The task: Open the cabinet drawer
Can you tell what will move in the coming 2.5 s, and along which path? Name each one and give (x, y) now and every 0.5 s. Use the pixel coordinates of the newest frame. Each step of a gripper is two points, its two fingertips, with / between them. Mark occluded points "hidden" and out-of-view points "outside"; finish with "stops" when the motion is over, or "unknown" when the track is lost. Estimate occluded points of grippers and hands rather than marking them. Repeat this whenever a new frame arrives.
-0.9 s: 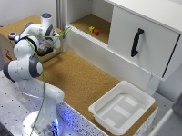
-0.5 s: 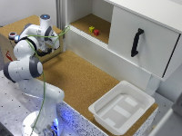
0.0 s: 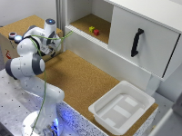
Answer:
gripper: (54, 50)/(46, 45) (55, 52)/(47, 46) (55, 54)/(48, 47) (54, 54)/(49, 49) (53, 52)/(51, 50) (54, 53)/(53, 51)

